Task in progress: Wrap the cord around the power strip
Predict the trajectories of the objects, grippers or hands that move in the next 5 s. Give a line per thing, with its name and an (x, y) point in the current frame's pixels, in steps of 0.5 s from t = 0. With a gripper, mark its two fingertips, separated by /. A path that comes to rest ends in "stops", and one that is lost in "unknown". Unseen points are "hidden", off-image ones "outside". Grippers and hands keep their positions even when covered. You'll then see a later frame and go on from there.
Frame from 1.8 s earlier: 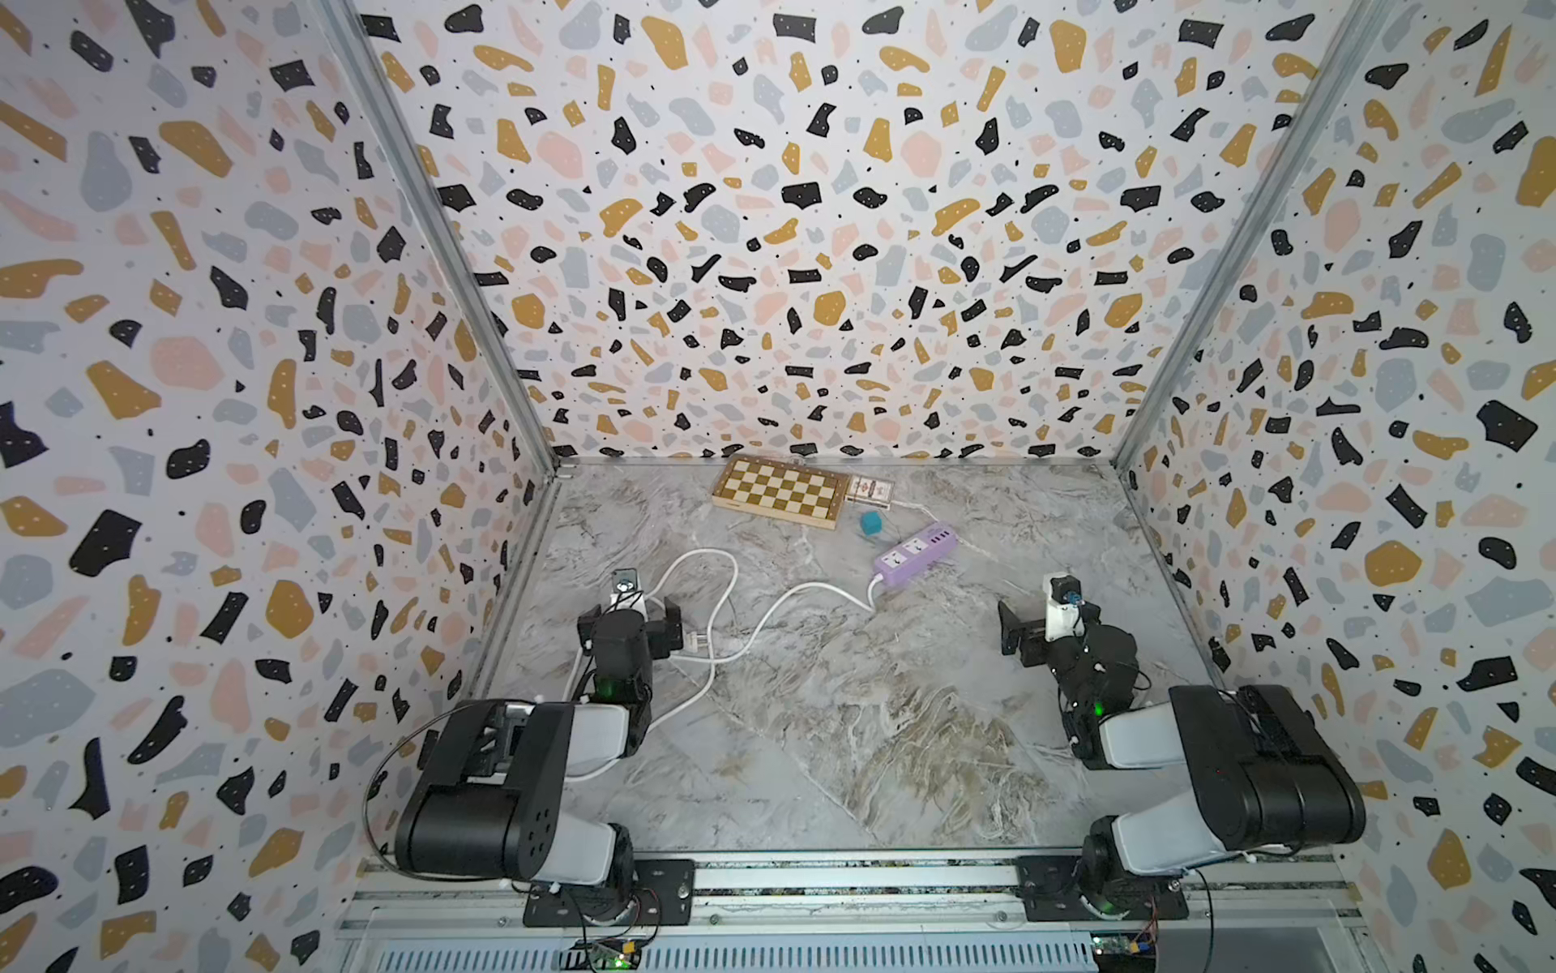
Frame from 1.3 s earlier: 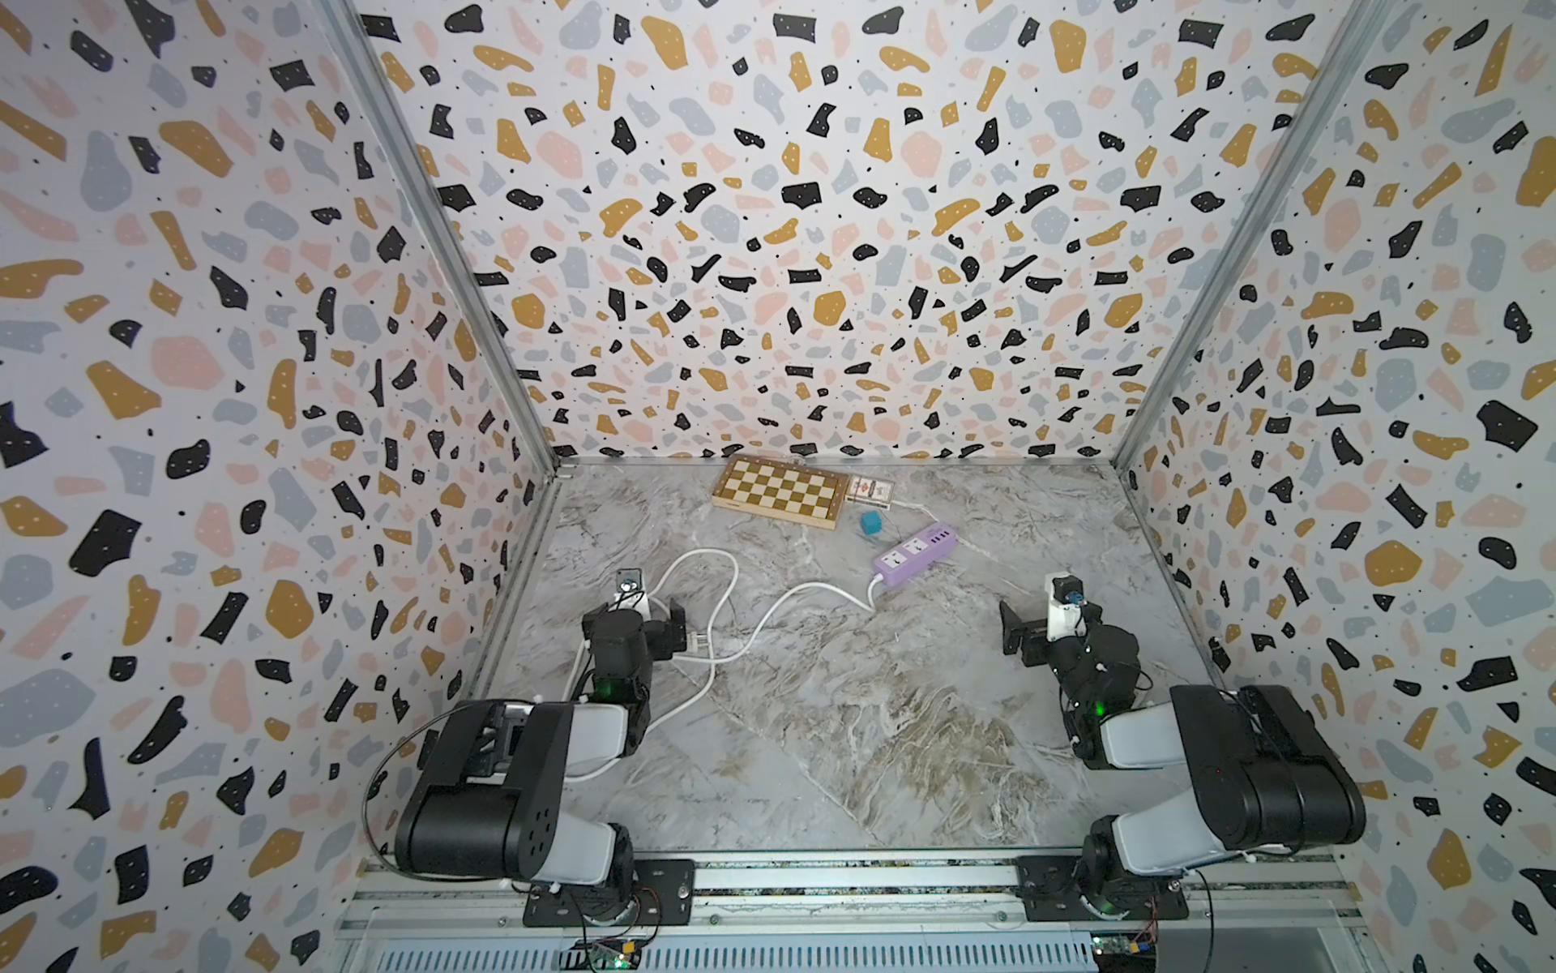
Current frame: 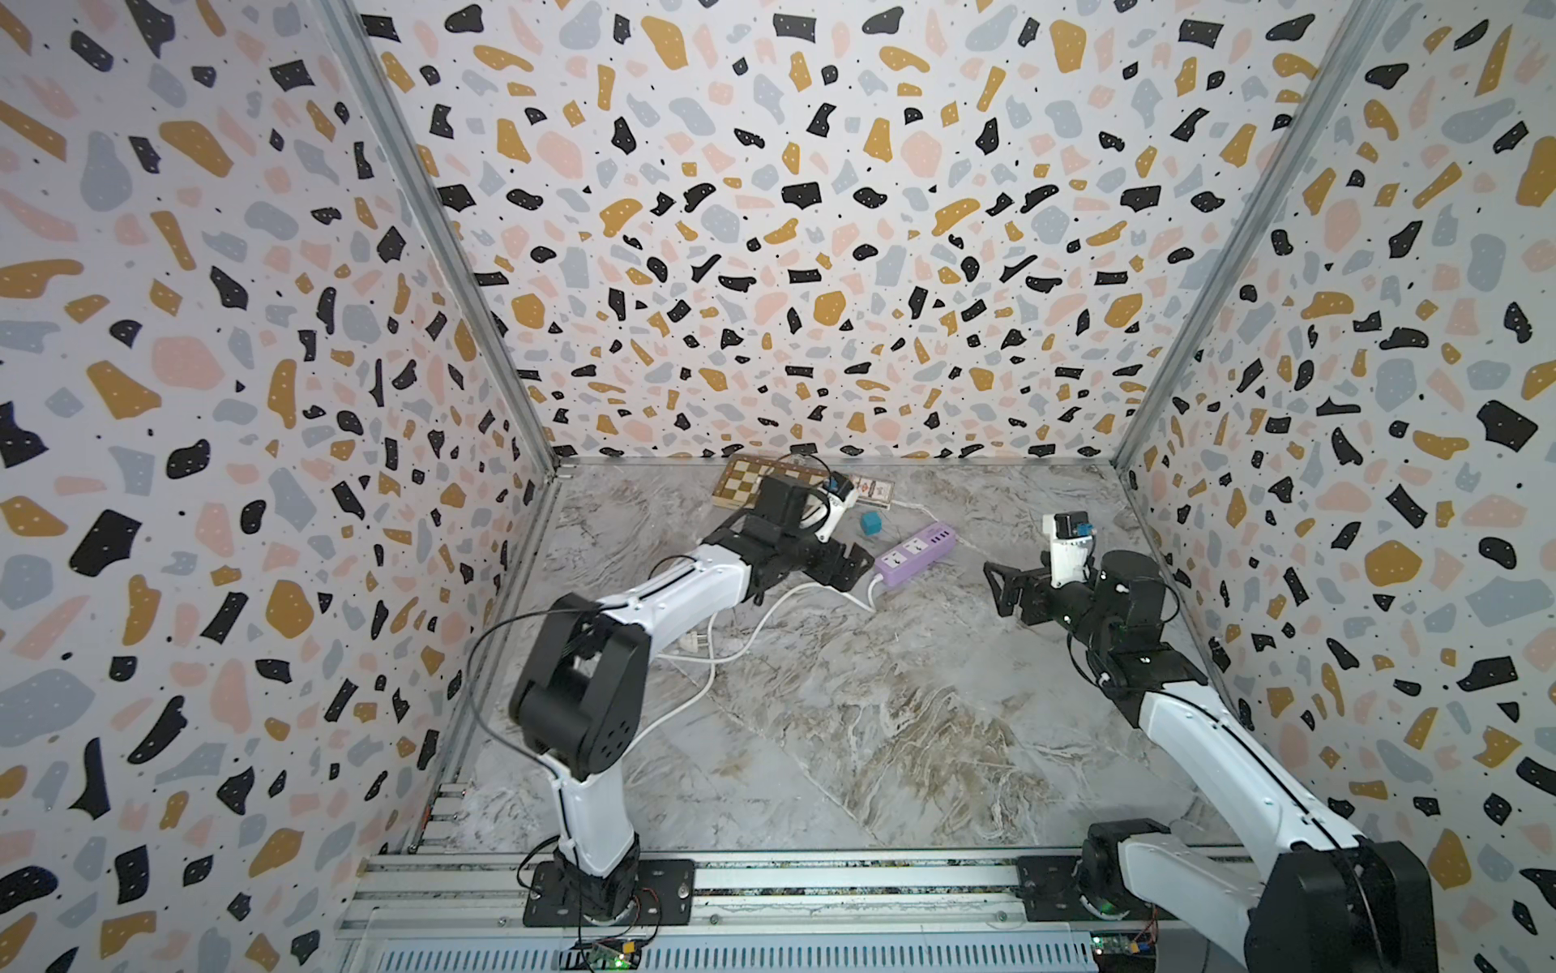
purple power strip: (917, 555) (917, 555) (918, 556) (914, 568) (891, 624) (868, 680) (867, 693) (872, 695) (885, 695) (894, 693) (892, 676)
robot's left gripper: (827, 535)/(870, 562) (868, 554)/(905, 576) (885, 569)/(915, 588) (888, 580)/(905, 594) (835, 601)/(846, 629) (802, 668)/(804, 705) (807, 681)/(804, 719) (824, 667)/(822, 706) (841, 667)/(839, 706) (850, 666)/(847, 707) (852, 650)/(852, 703)
robot's right gripper: (986, 566)/(1040, 556) (989, 576)/(1041, 566) (991, 578)/(1043, 568) (968, 593)/(1015, 576) (922, 662)/(953, 618) (885, 742)/(887, 671) (874, 734)/(877, 664) (873, 720)/(879, 658) (881, 724)/(886, 666) (895, 719)/(898, 667) (895, 715)/(898, 675)

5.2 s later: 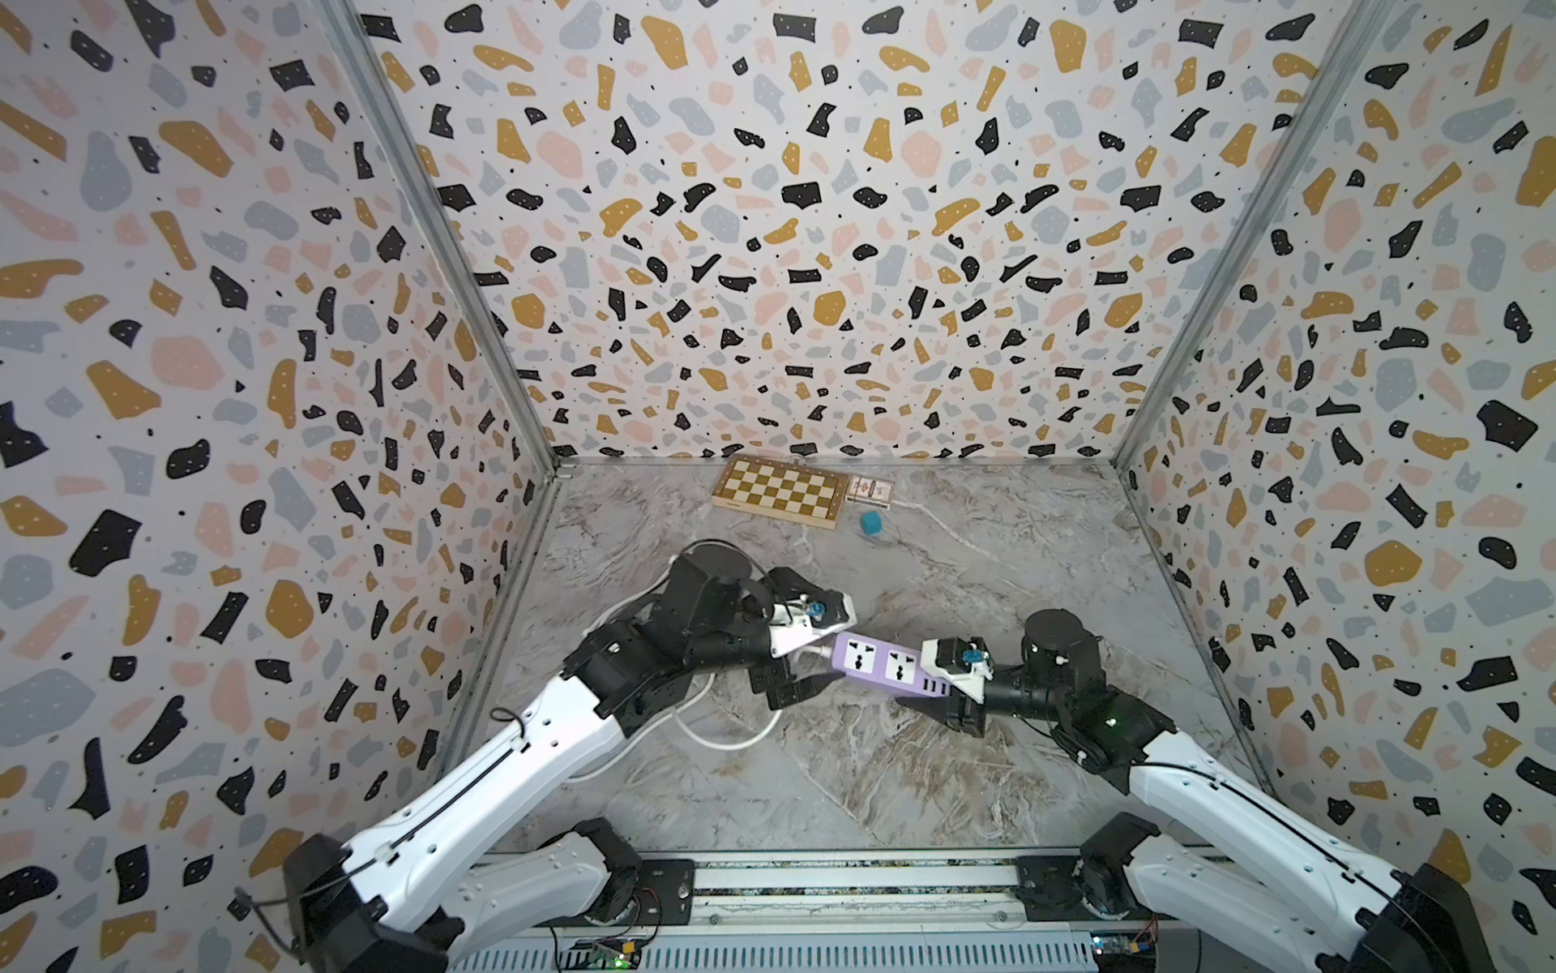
purple power strip: (890, 667) (913, 626) (946, 576) (980, 518) (1006, 495) (1010, 495) (945, 586) (938, 663) (967, 603) (986, 552) (1015, 529)
white power cord: (688, 667) (696, 657) (716, 641) (741, 604) (751, 597) (761, 614) (775, 701) (783, 681) (785, 681) (796, 672) (813, 657)
robot's left gripper: (822, 595)/(841, 673) (771, 605)/(804, 673) (724, 611)/(772, 660) (725, 594)/(775, 635) (745, 594)/(787, 621) (803, 586)/(805, 589) (832, 602)/(833, 606) (829, 598)/(829, 601) (858, 647)/(862, 662) (862, 645)/(872, 674) (861, 669)/(862, 673)
robot's right gripper: (898, 698)/(904, 661) (908, 668)/(917, 633) (940, 604)/(958, 570) (966, 558)/(987, 523) (980, 541)/(1001, 504) (1001, 527)/(1027, 502) (927, 637)/(941, 605) (930, 696)/(937, 652) (952, 627)/(972, 587) (953, 588)/(976, 555) (1013, 543)/(1043, 528)

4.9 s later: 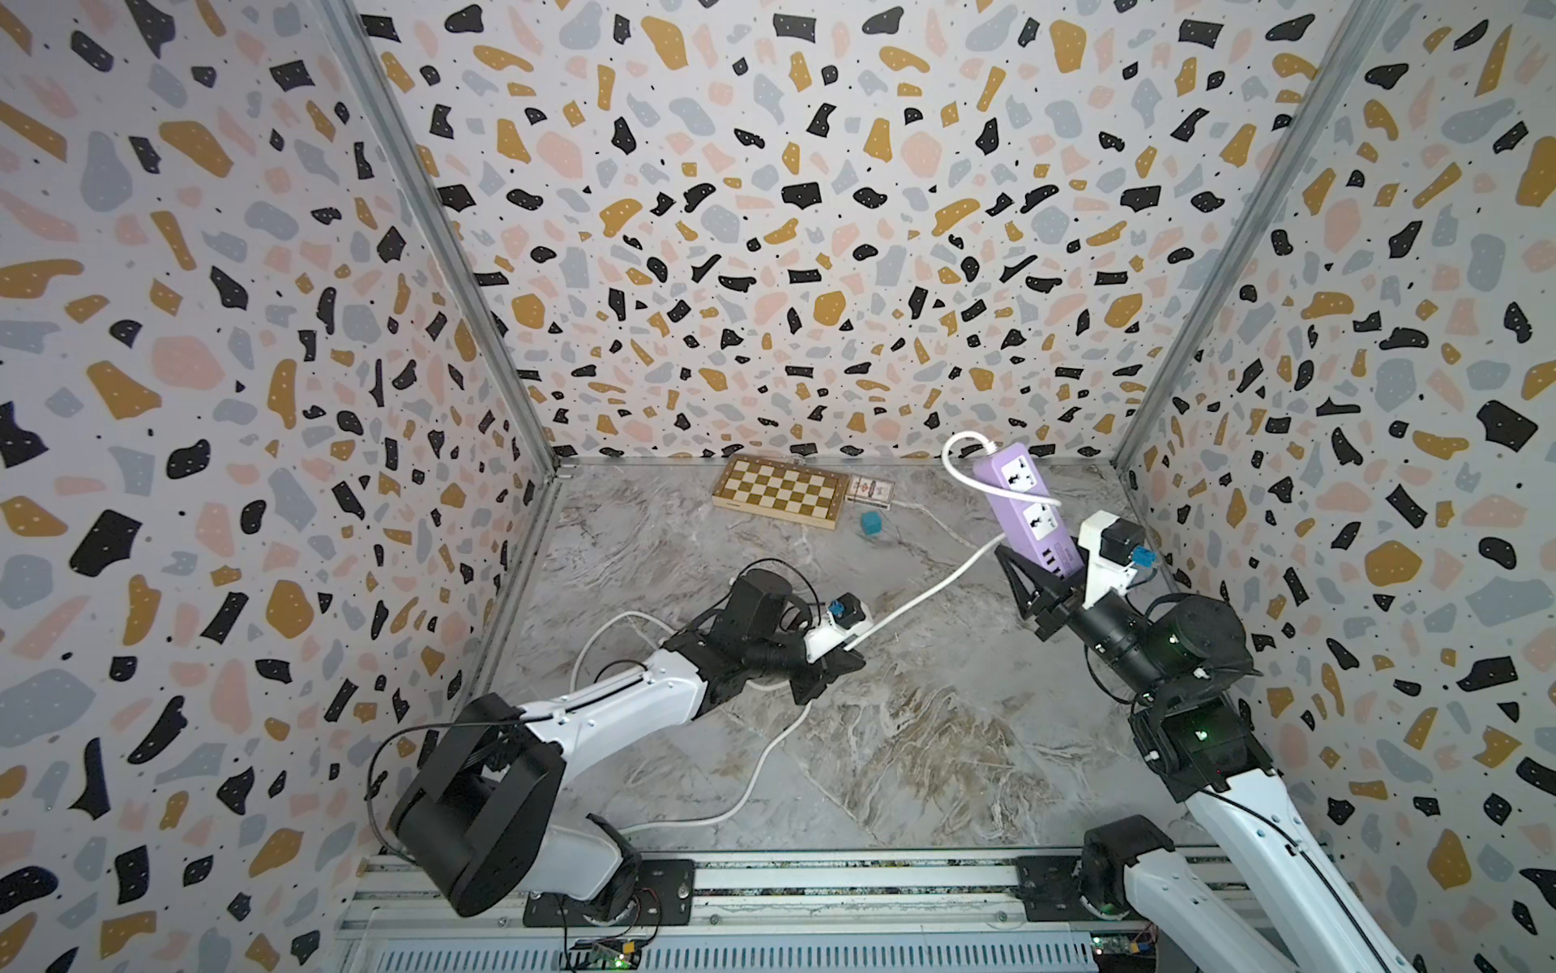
purple power strip: (1028, 513) (962, 591) (921, 643) (921, 655) (921, 668) (922, 666) (923, 645) (930, 624) (982, 569) (1000, 551) (935, 608)
white power cord: (819, 652) (787, 676) (773, 696) (784, 709) (795, 722) (802, 727) (802, 722) (802, 715) (804, 686) (790, 665) (746, 666)
robot's left gripper: (861, 662)/(862, 665) (871, 636)/(872, 640) (902, 577)/(902, 582) (897, 589)/(897, 592) (872, 622)/(878, 649) (874, 631)/(886, 661) (872, 671)/(887, 699) (903, 674)/(914, 688) (875, 654)/(876, 656) (815, 635)/(817, 638) (848, 580)/(849, 584)
robot's right gripper: (1002, 545)/(1032, 526) (983, 581)/(1011, 562) (912, 697)/(923, 661) (908, 735)/(910, 691) (923, 717)/(927, 668) (924, 691)/(929, 643) (918, 673)/(924, 626) (920, 666)/(926, 619) (996, 563)/(1024, 536) (1000, 581)/(1029, 564) (934, 645)/(954, 615)

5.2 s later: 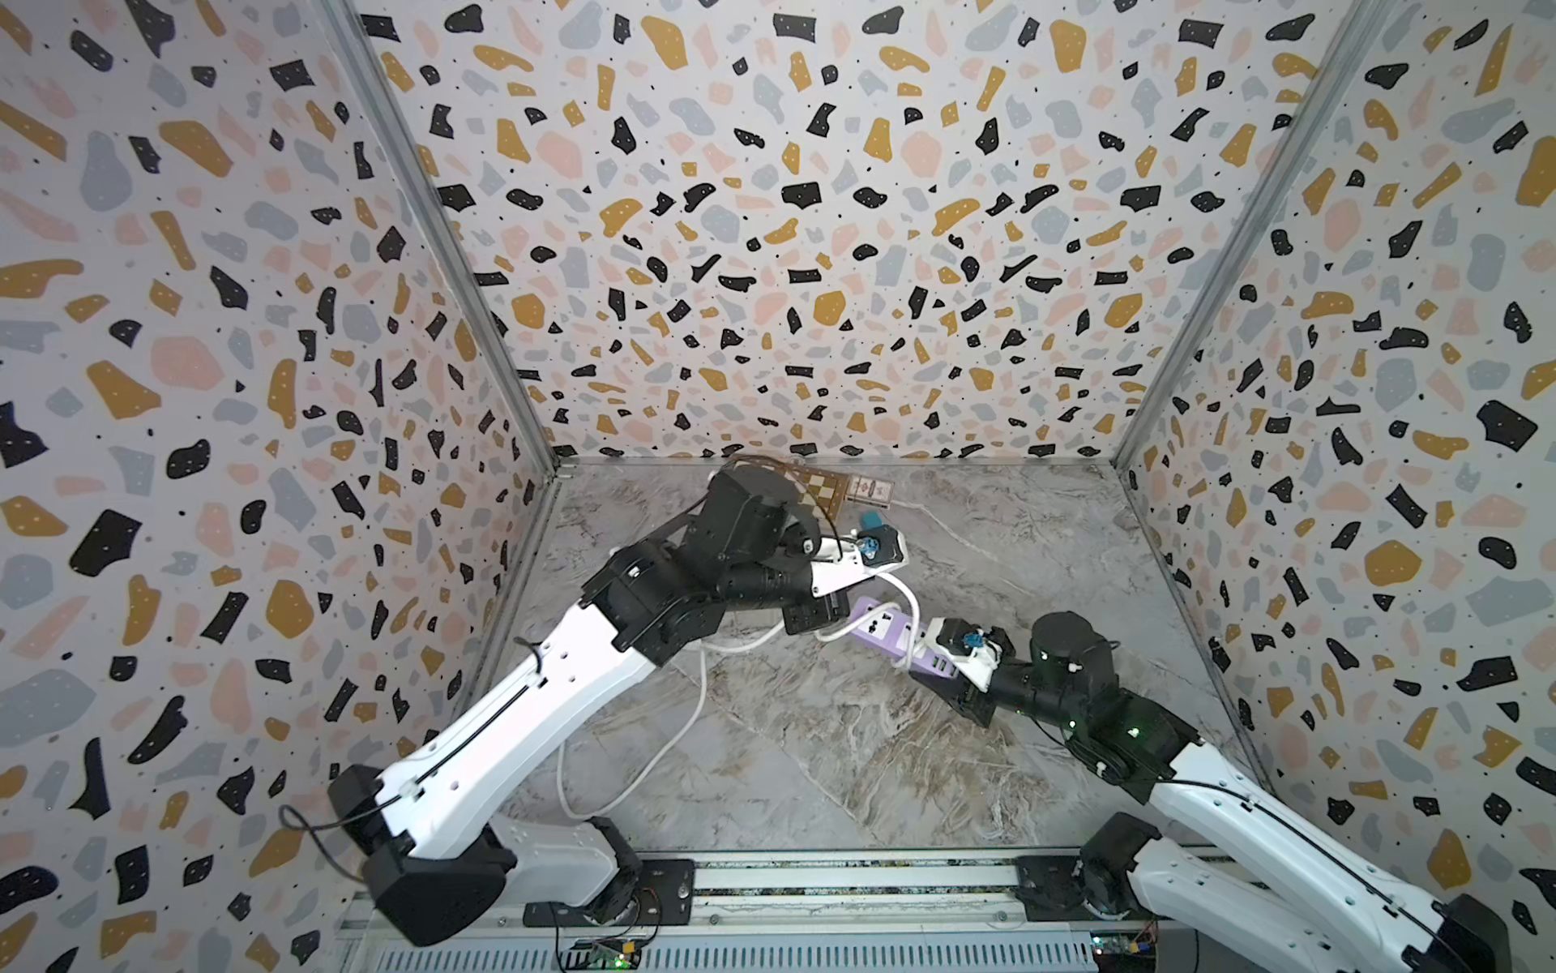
purple power strip: (902, 637) (889, 701) (916, 684) (932, 631) (959, 574) (977, 560) (937, 609) (902, 676) (909, 694) (925, 664) (929, 649)
white power cord: (724, 667) (770, 664) (778, 677) (781, 683) (799, 678) (803, 671) (786, 688) (787, 702) (791, 718) (788, 707) (793, 701)
robot's left gripper: (869, 572)/(870, 576) (882, 581)/(883, 584) (890, 629)/(893, 642) (862, 674)/(871, 693) (867, 689)/(871, 699) (868, 666)/(870, 670) (925, 637)/(926, 642) (894, 598)/(894, 602) (879, 622)/(881, 641) (868, 666)/(875, 686) (829, 655)/(847, 677)
robot's right gripper: (912, 673)/(927, 639) (900, 727)/(906, 683) (910, 715)/(919, 671) (929, 653)/(944, 613) (941, 613)/(960, 582) (984, 585)/(1010, 566) (938, 641)/(959, 614) (904, 715)/(912, 675) (913, 736)/(918, 690) (922, 687)/(932, 645) (926, 674)/(937, 634)

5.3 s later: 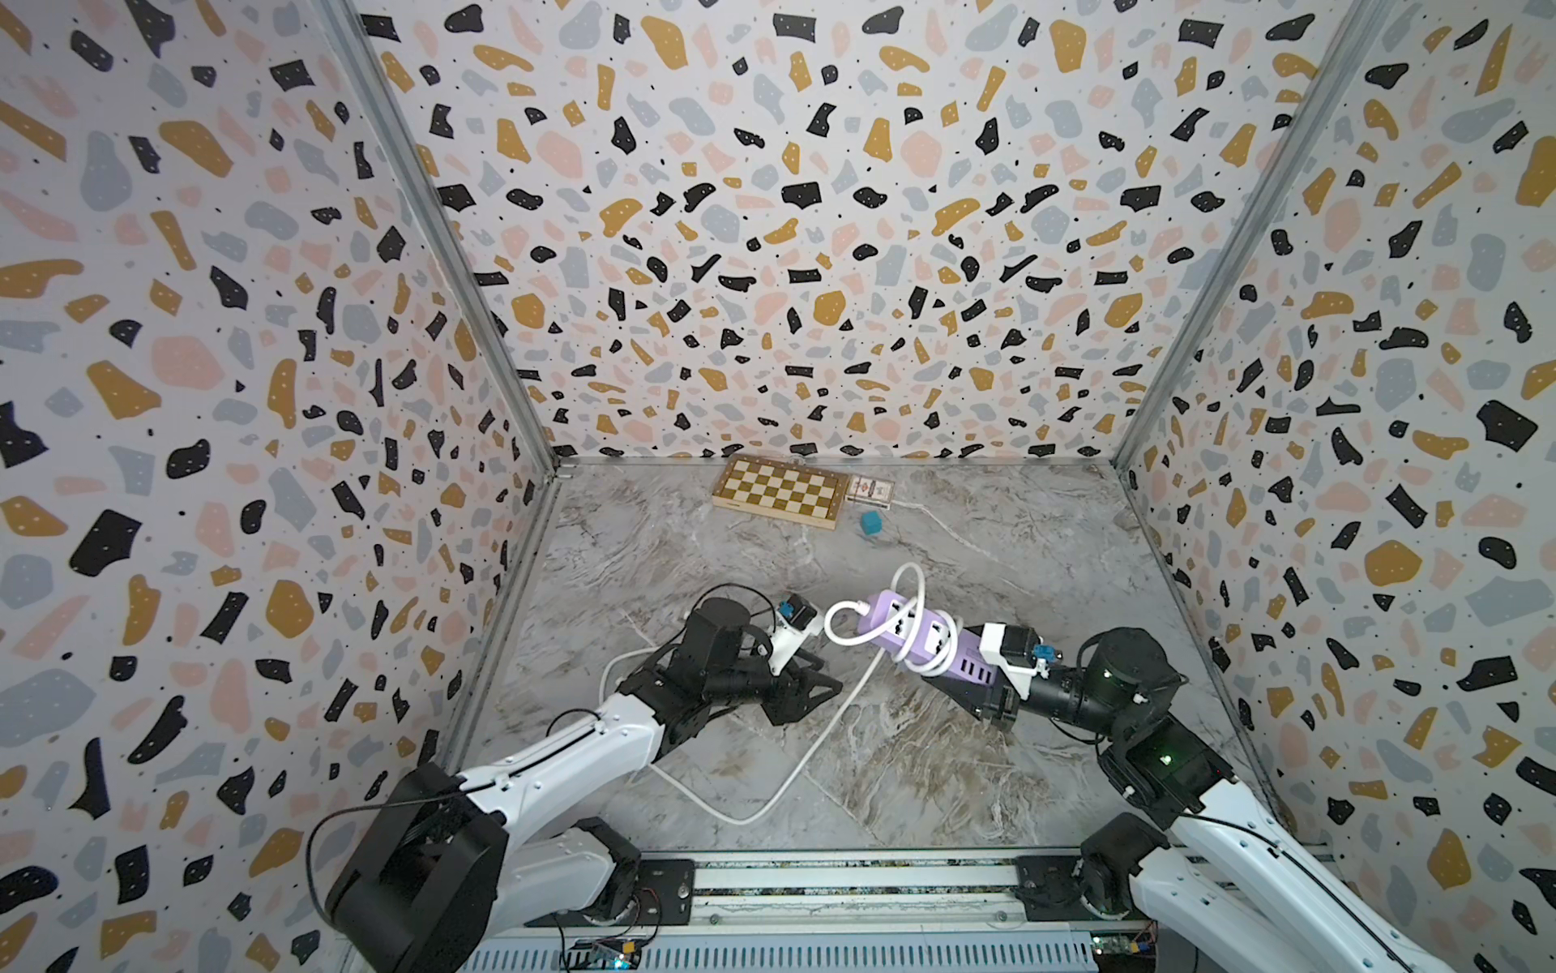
purple power strip: (931, 640) (931, 631) (990, 571) (957, 607) (905, 662) (903, 712) (917, 691) (925, 661) (931, 641) (948, 608) (972, 588)
white power cord: (795, 698) (795, 696) (831, 678) (807, 675) (788, 667) (803, 690) (812, 688) (811, 678) (824, 670) (844, 656) (866, 645)
robot's left gripper: (822, 666)/(839, 688) (858, 695)/(869, 717) (908, 705)/(909, 707) (870, 680)/(871, 683) (889, 603)/(890, 607) (880, 616)/(884, 630) (876, 660)/(887, 681) (846, 669)/(865, 691) (836, 683)/(853, 707) (868, 709)/(879, 728) (897, 710)/(898, 713)
robot's right gripper: (924, 671)/(936, 632) (923, 665)/(935, 627) (967, 604)/(991, 581) (989, 617)/(1016, 601) (903, 693)/(918, 658) (901, 741)/(908, 696) (912, 717)/(921, 674) (918, 688)/(930, 648) (924, 670)/(938, 631) (928, 654)/(943, 616) (993, 604)/(1020, 589)

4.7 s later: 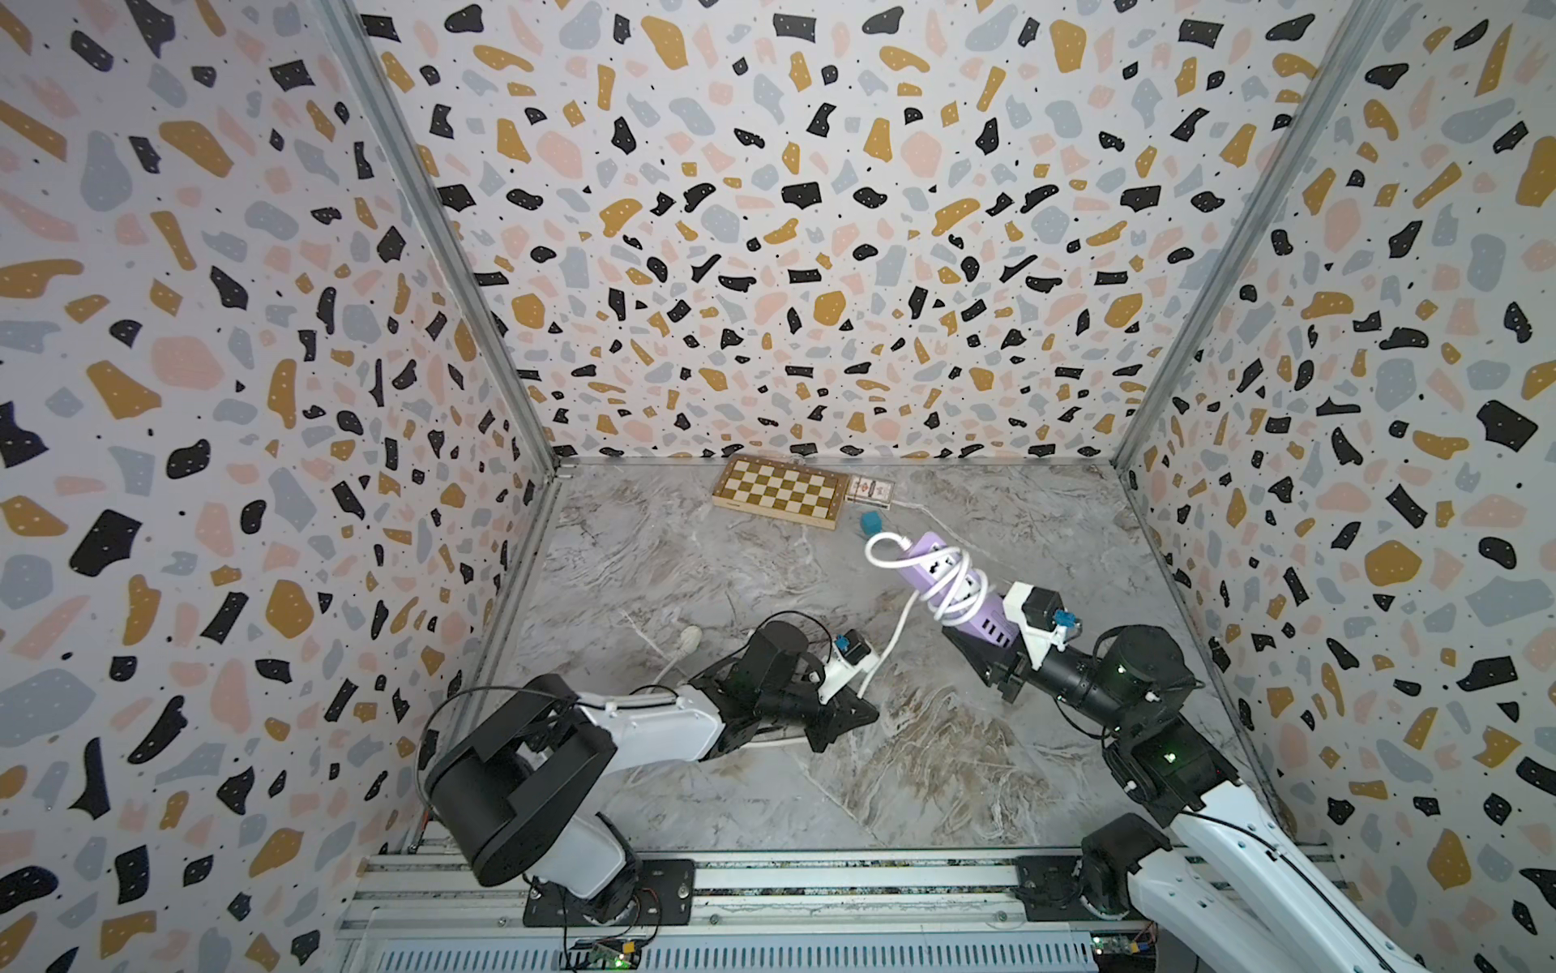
purple power strip: (958, 591) (982, 586) (892, 689) (891, 739) (918, 682) (951, 617) (956, 602) (972, 589) (977, 594) (922, 663) (870, 732)
white power cord: (853, 649) (875, 642) (826, 679) (821, 700) (840, 676) (860, 644) (872, 638) (888, 632) (902, 641) (868, 680) (832, 703)
robot's left gripper: (874, 715)/(875, 717) (902, 704)/(903, 708) (891, 628)/(891, 632) (854, 637)/(860, 658) (851, 675)/(859, 696) (854, 679)/(861, 696) (848, 685)/(861, 709) (862, 696)/(863, 699) (918, 737)/(918, 741) (878, 635)/(878, 639) (841, 635)/(842, 645)
robot's right gripper: (947, 624)/(968, 594) (974, 622)/(999, 606) (895, 724)/(906, 687) (890, 767)/(893, 722) (915, 714)/(924, 672) (937, 645)/(956, 612) (943, 635)/(963, 604) (950, 626)/(971, 598) (975, 615)/(1000, 597) (904, 704)/(918, 671) (875, 762)/(879, 718)

